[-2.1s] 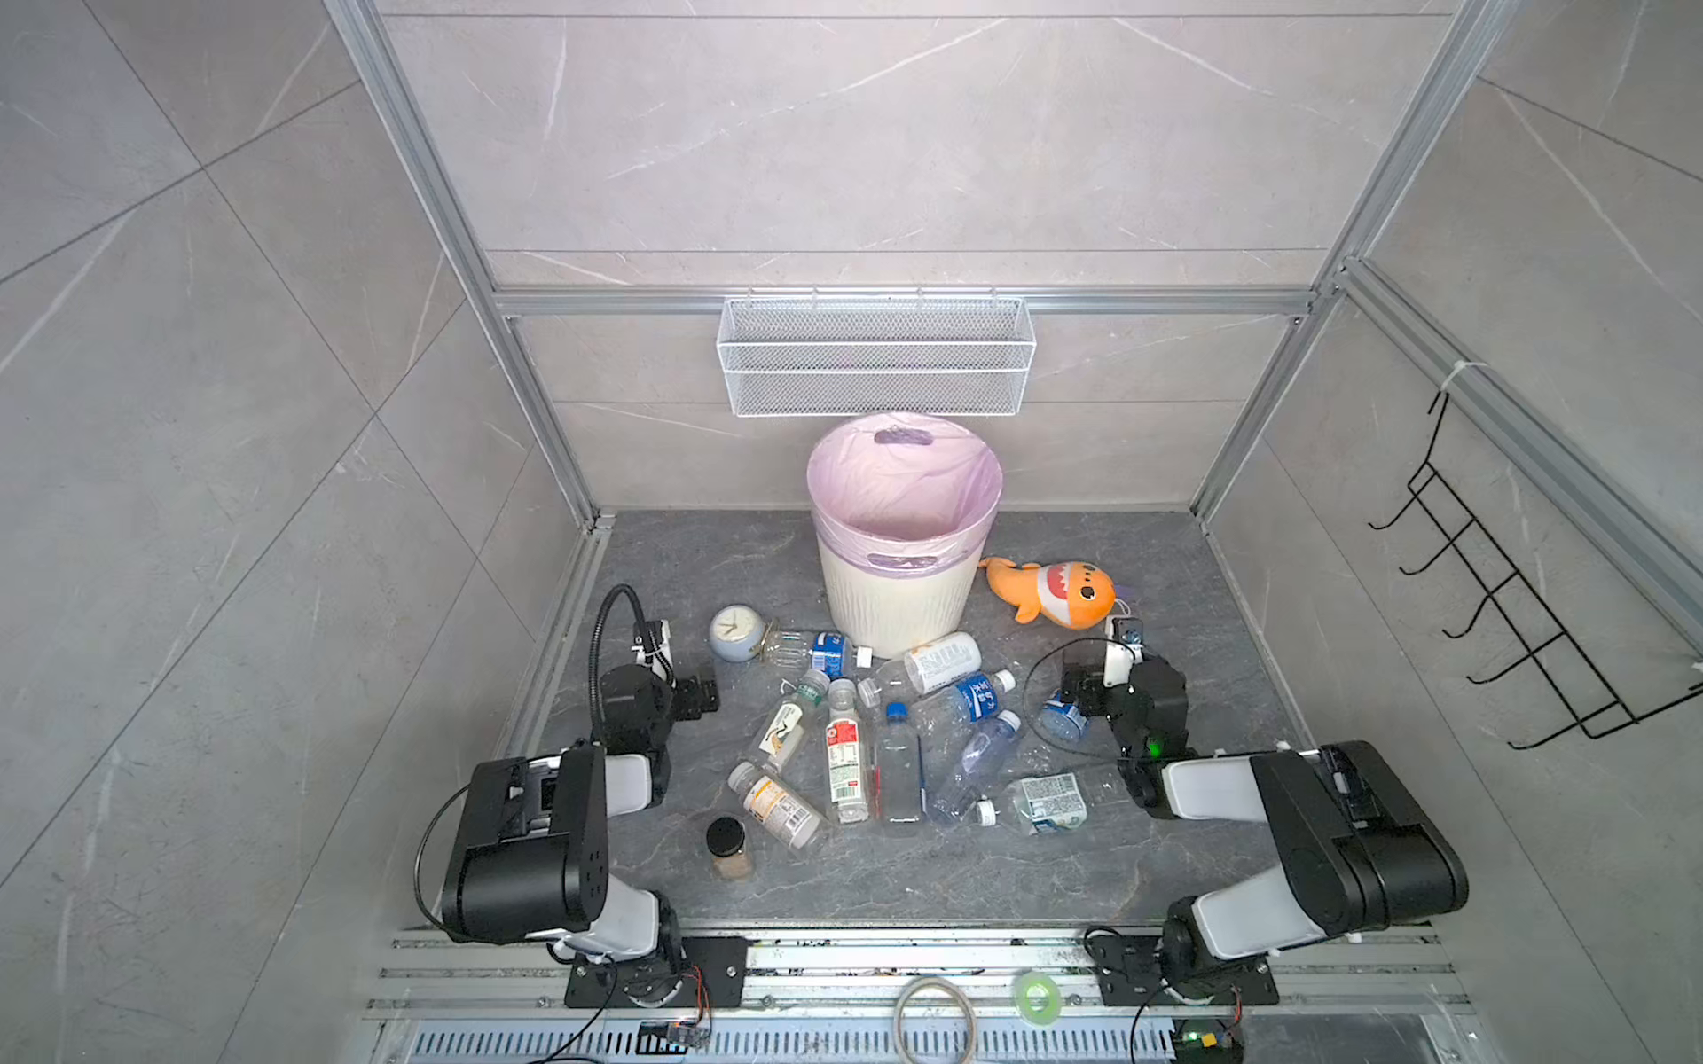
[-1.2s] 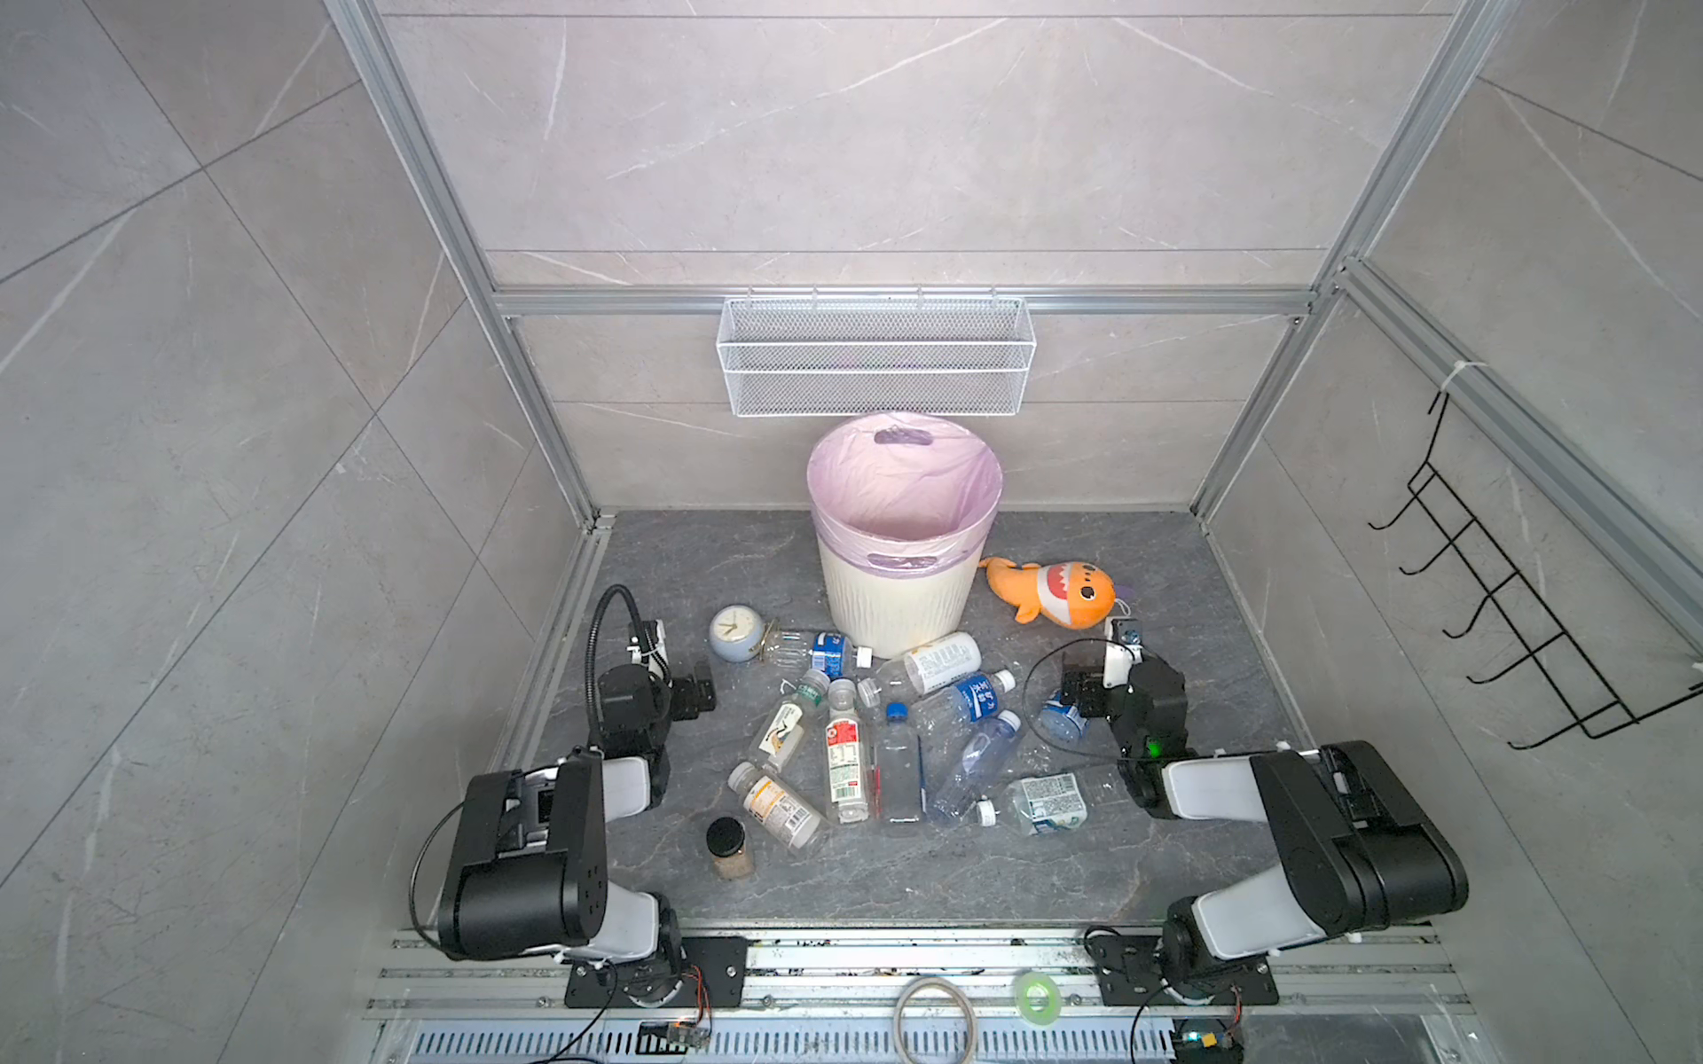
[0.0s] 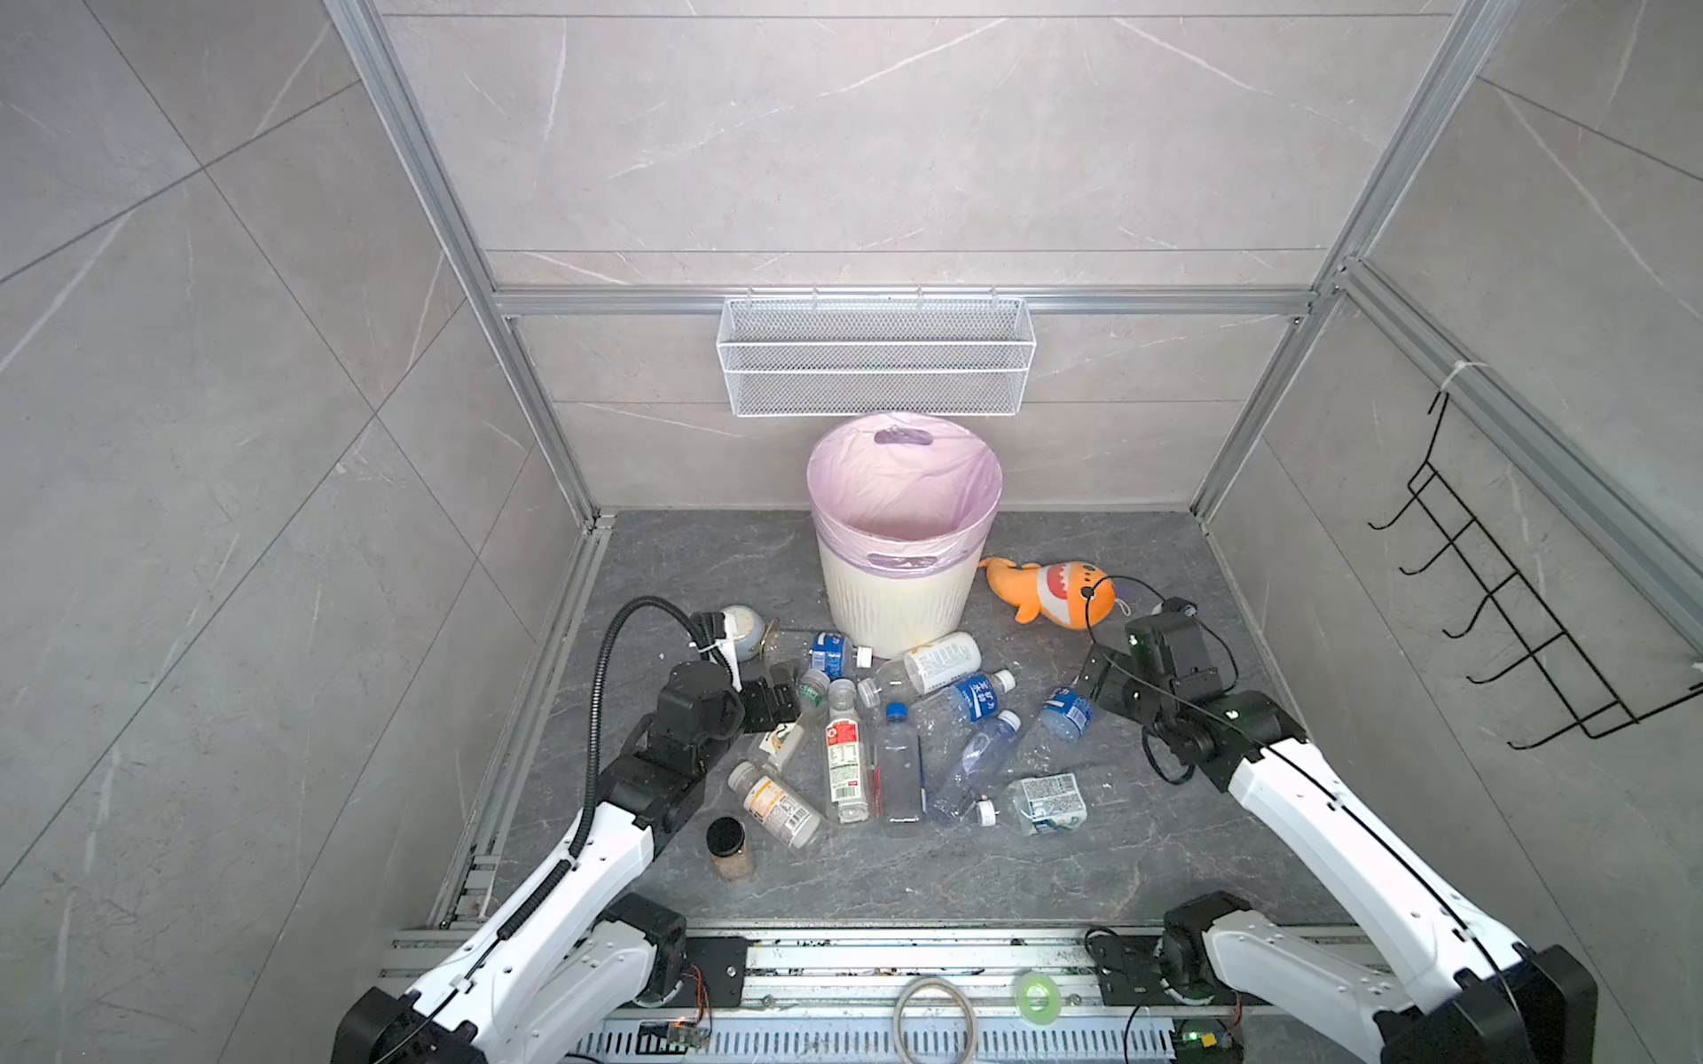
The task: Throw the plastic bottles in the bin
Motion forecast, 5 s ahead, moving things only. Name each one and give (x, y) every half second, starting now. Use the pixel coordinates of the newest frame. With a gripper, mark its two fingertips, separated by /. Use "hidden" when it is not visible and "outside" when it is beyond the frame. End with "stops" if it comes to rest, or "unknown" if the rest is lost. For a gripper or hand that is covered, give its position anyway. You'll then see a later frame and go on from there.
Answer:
clear bottle with pale green label: (1054, 801) (1054, 801) (1054, 801) (1054, 801) (1055, 801) (1060, 805) (1065, 813) (1070, 808) (1072, 779) (1045, 706) (979, 583)
left gripper: (793, 676)/(796, 710) (785, 729)/(782, 771) stops
right gripper: (1091, 660)/(1083, 694) (1070, 716)/(1062, 753) (1044, 772)/(1037, 811) (1027, 771)/(1022, 809) (1027, 759)/(1025, 801) (1029, 762)/(1029, 805) (1037, 773)/(1054, 810) (1047, 780)/(1085, 799) (1051, 765)/(1091, 778) (1023, 709)/(1064, 722) (951, 565)/(989, 587)

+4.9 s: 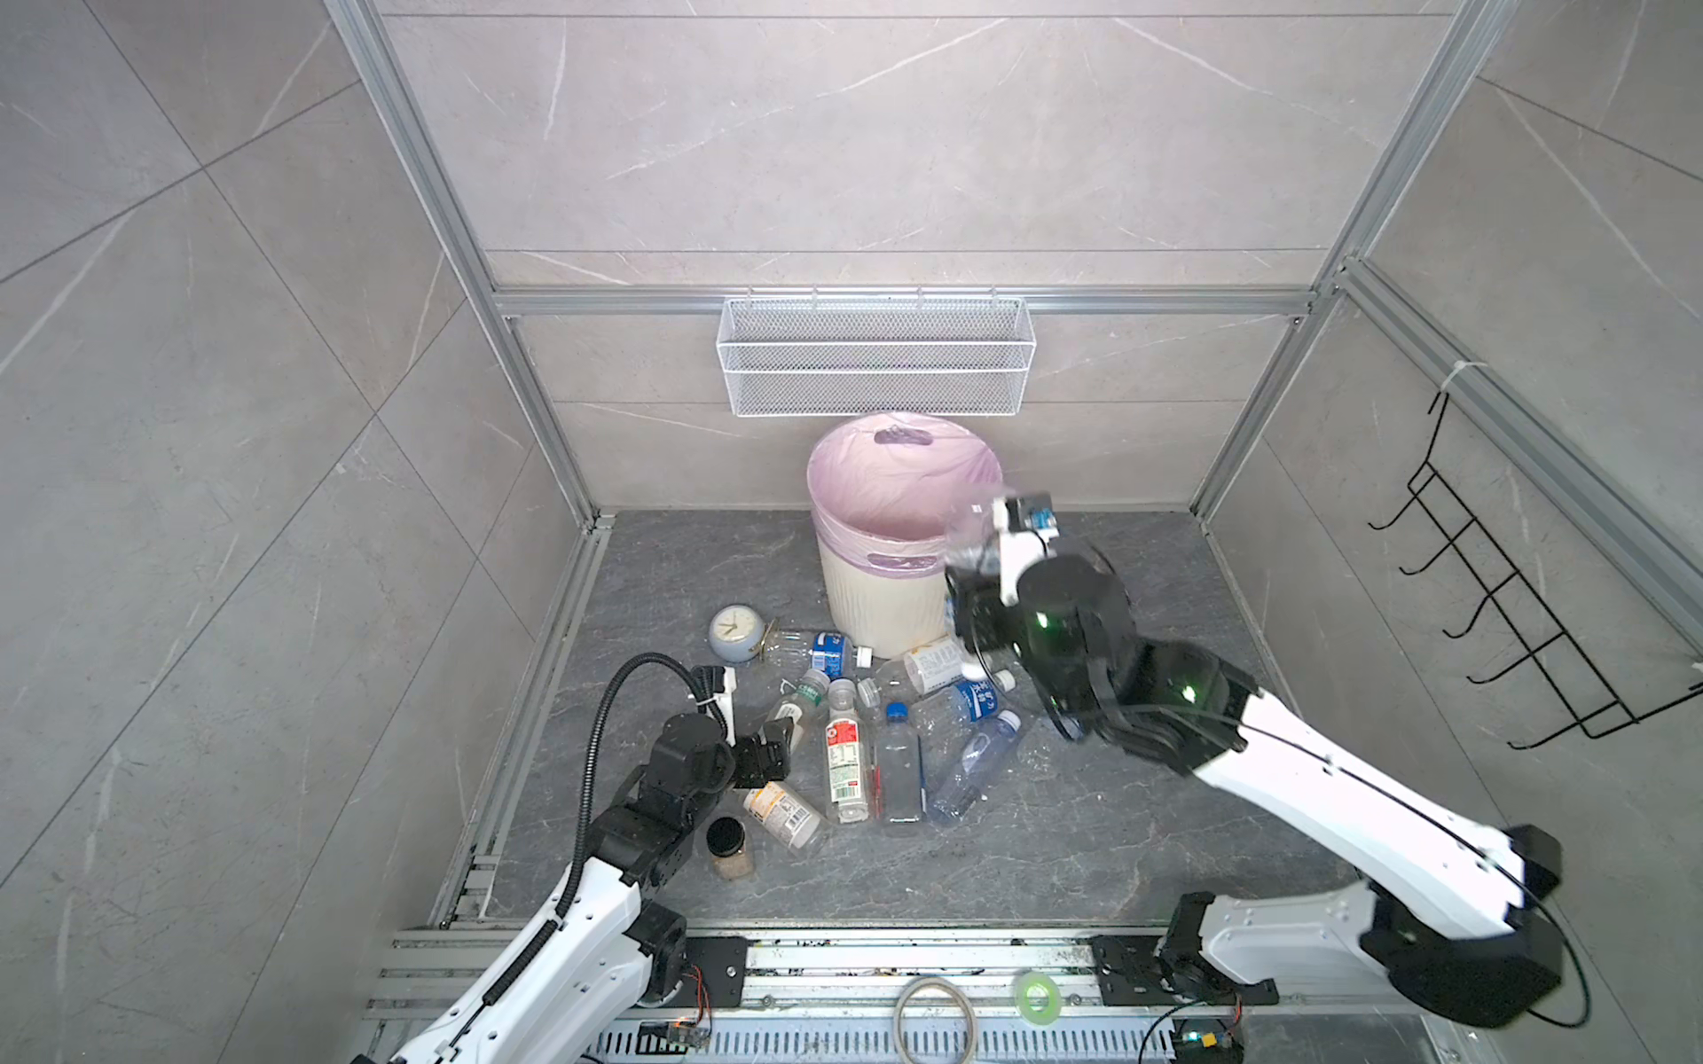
clear bottle with green neck band: (788, 724) (788, 724) (788, 724) (788, 724) (788, 724) (787, 724) (784, 724) (777, 724) (767, 713) (762, 675) (848, 454)
left gripper: (790, 729)/(788, 771) (786, 727)/(784, 771) (791, 726)/(788, 769) (799, 720)/(796, 764) (809, 715)/(806, 760) (805, 710)/(806, 755) (787, 706)/(808, 744) (771, 717)/(799, 737) (754, 719)/(788, 727) (742, 687)/(783, 689) (827, 444)/(861, 446)
right gripper: (953, 585)/(998, 601) (943, 483)/(952, 529) (983, 491)/(978, 548) (1012, 602)/(1007, 655) (1032, 679)/(1027, 727) (1032, 684)/(1024, 732) (1030, 687)/(1022, 735) (1030, 690)/(1024, 740) (1028, 697)/(1023, 746) (1023, 700)/(1018, 747) (1013, 697)/(1010, 747)

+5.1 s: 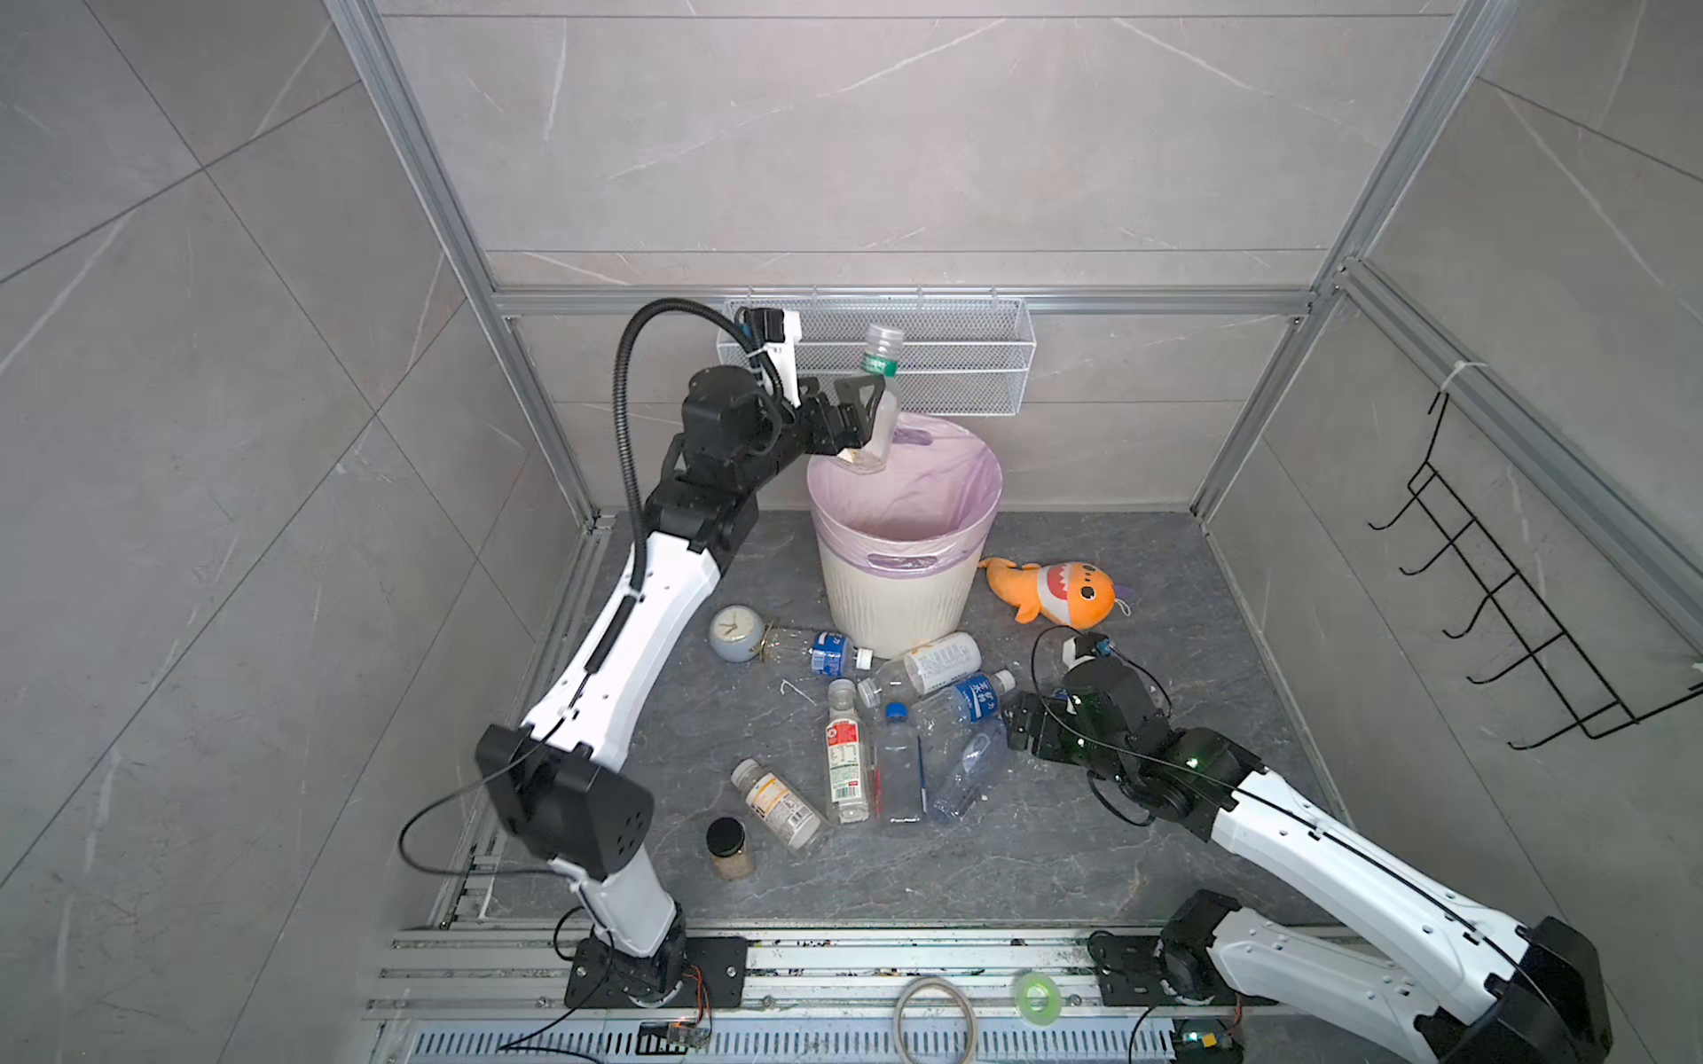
small bottle with blue label: hidden hidden hidden hidden (1064, 713) (1064, 713) (1064, 713) (1062, 704) (1053, 699) (1023, 620) (965, 509)
left gripper: (849, 386)/(881, 388) (846, 455)/(833, 508) (799, 589)/(795, 634) (791, 686)/(790, 727) (796, 705)/(791, 751) stops
right gripper: (1011, 697)/(1009, 747) (1019, 702)/(1014, 753) (1015, 702)/(1011, 750) (1030, 691)/(1022, 738) (1033, 689)/(1025, 735) (1035, 691)/(1027, 736) (1039, 698)/(1031, 741) (1043, 710)/(1066, 729) (1037, 722)/(1072, 735) (1005, 651)/(1045, 665) (959, 491)/(986, 521)

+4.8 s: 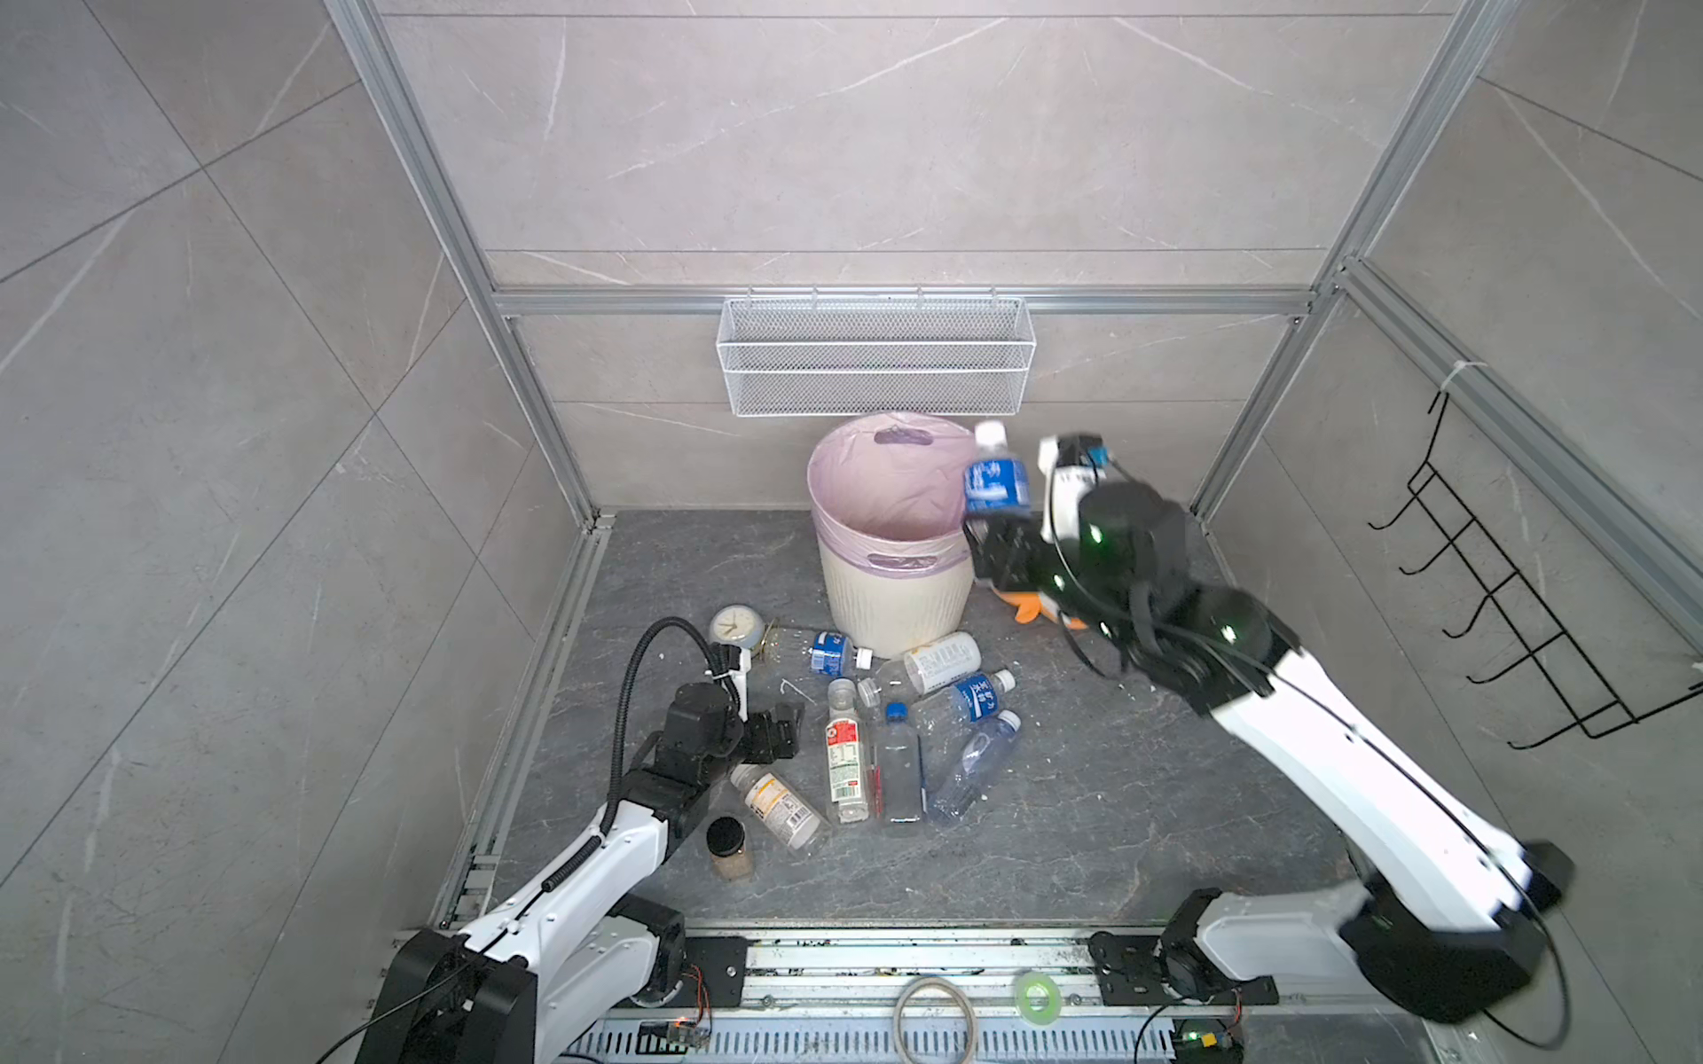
small bottle with blue label: (998, 497) (916, 526) (899, 532) stops
bluish clear bottle with white cap: (974, 766) (974, 766) (974, 766) (974, 766) (974, 766) (974, 766) (974, 766) (974, 766) (976, 766) (993, 768) (1019, 767)
right gripper: (971, 529)/(1017, 545) (940, 434)/(941, 485) (930, 460)/(932, 520) (982, 547)/(994, 602) (998, 654)/(1003, 705) (977, 689)/(974, 739) (953, 713)/(950, 761) (951, 721)/(945, 766) (959, 728)/(956, 771) (974, 743)/(1002, 771) (1001, 750)/(1033, 769)

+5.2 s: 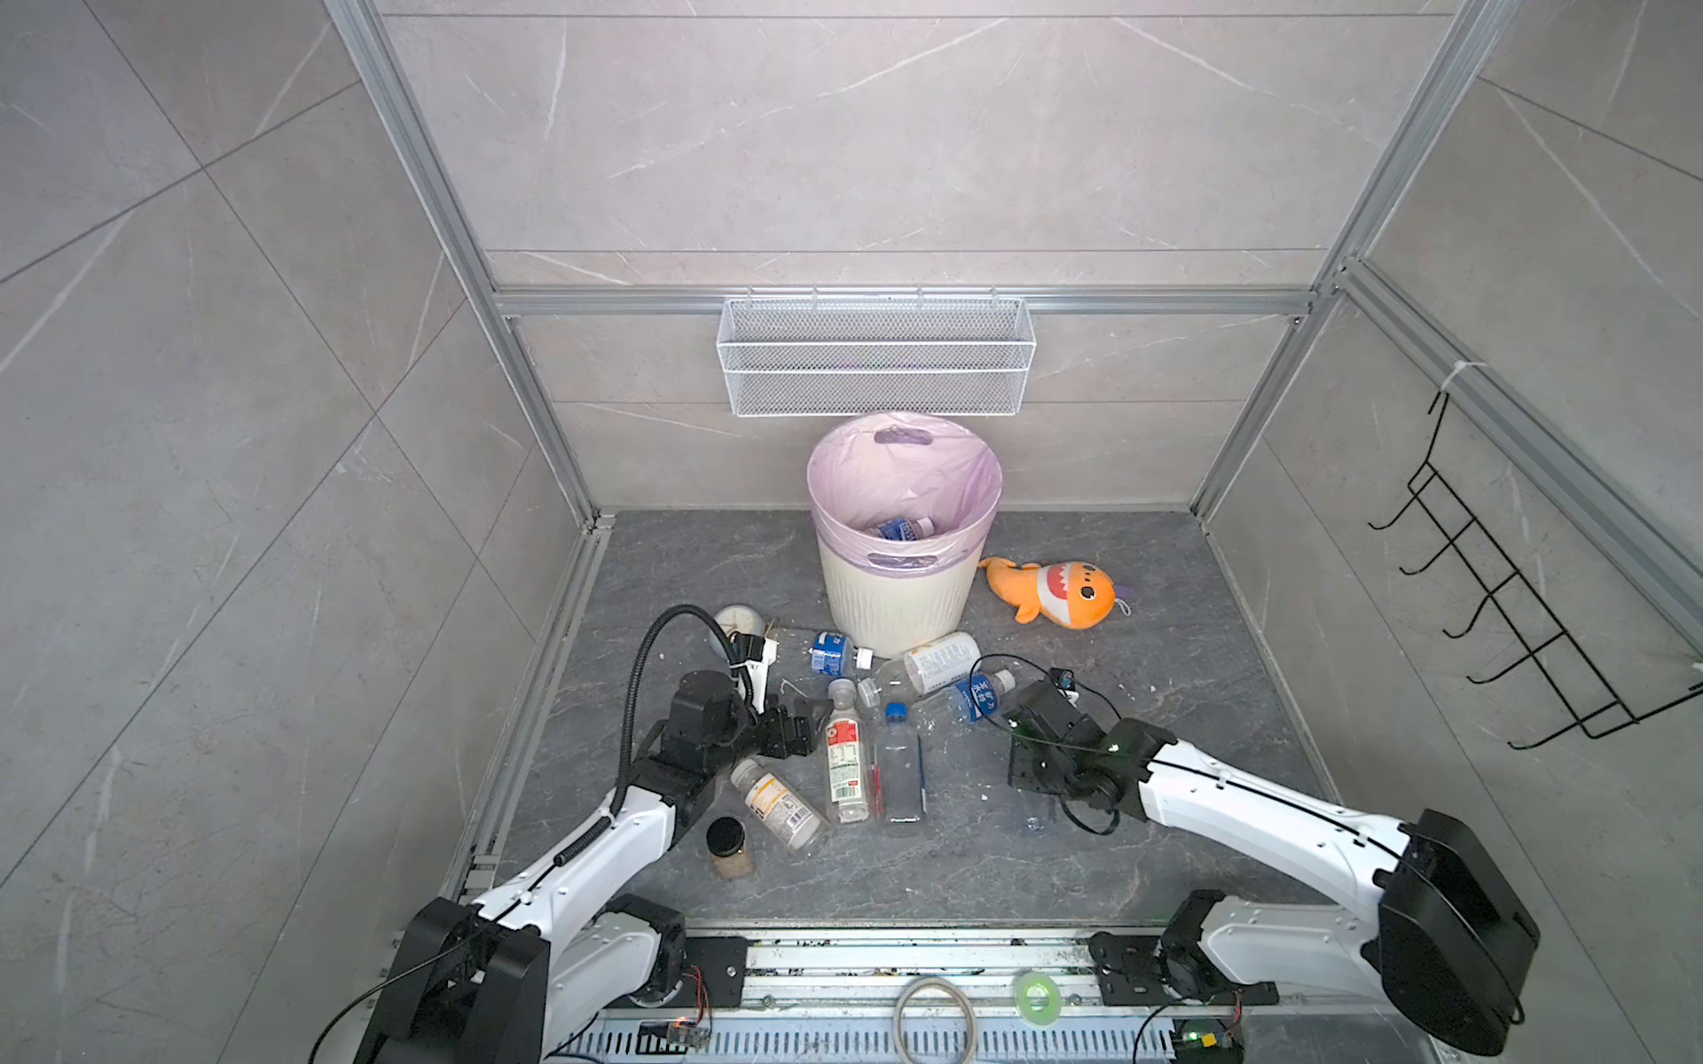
bluish clear bottle with white cap: (1030, 766) (1043, 747) (1029, 666) (947, 545) (907, 520) (910, 537) stops
left gripper: (825, 705)/(812, 750) (825, 705)/(812, 750) (825, 705)/(812, 750) (825, 705)/(812, 750) (830, 707)/(816, 753) (840, 711)/(825, 759) (853, 715)/(847, 763) (861, 726)/(857, 777) stops
right gripper: (1011, 753)/(1046, 769) (1025, 740)/(1063, 756) (1009, 661)/(1053, 680) (972, 495)/(982, 535) (982, 496)/(975, 547) (1017, 607)/(1018, 655) (1044, 714)/(1049, 762) stops

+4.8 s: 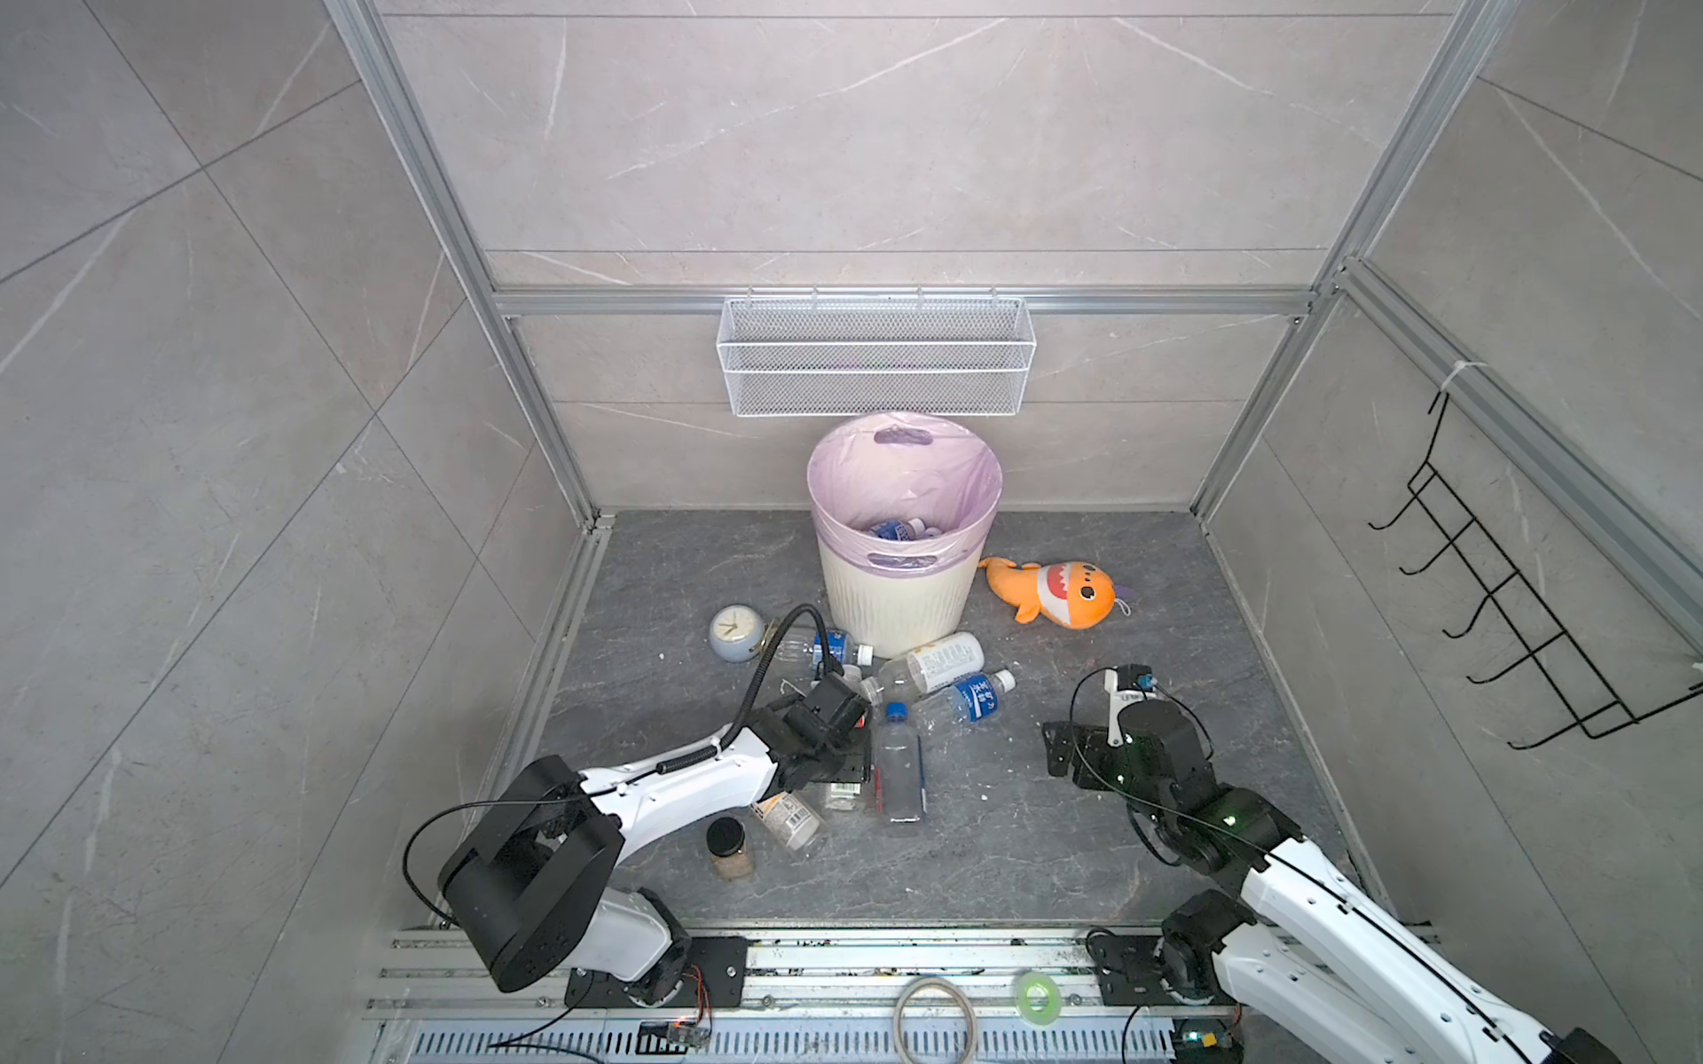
bottle with red and white label: (846, 742) (849, 739) (849, 739) (851, 738) (848, 724) (835, 706) (817, 694) (843, 604) (886, 563) (928, 522) (942, 513)
left gripper: (851, 729)/(865, 774) (854, 726)/(868, 771) (854, 729)/(870, 771) (847, 738)/(872, 762) (834, 739)/(868, 752) (813, 734)/(852, 744) (793, 726)/(835, 737) (817, 644)/(865, 649) (833, 571)/(851, 604) (848, 499)/(838, 560) (854, 535)/(838, 596)

